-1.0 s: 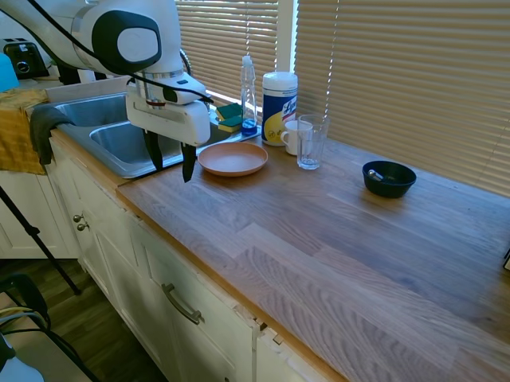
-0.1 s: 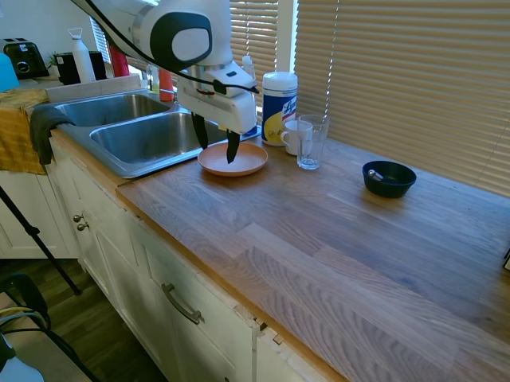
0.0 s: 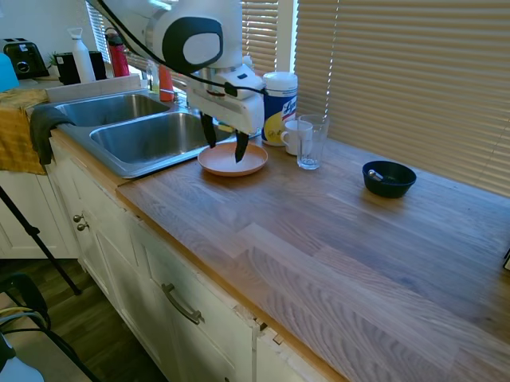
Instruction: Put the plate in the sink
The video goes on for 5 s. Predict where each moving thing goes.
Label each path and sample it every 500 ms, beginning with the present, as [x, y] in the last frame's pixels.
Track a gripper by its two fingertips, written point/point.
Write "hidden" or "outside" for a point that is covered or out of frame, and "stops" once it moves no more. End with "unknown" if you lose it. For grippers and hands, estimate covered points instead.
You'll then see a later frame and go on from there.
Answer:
orange plate: [233, 158] [233, 158] [233, 158] [231, 158] [230, 158] [228, 158] [224, 157] [213, 151] [173, 120] [149, 119] [143, 139]
gripper: [234, 159]/[210, 146] [265, 164]/[241, 151] [268, 170]/[244, 156] [263, 170]/[239, 157] [261, 169]/[242, 158] [259, 170]/[249, 164] [251, 167]/[251, 166] [243, 157]/[243, 157] [210, 129]/[210, 129] [182, 120]/[182, 120] [165, 138]/[165, 138]

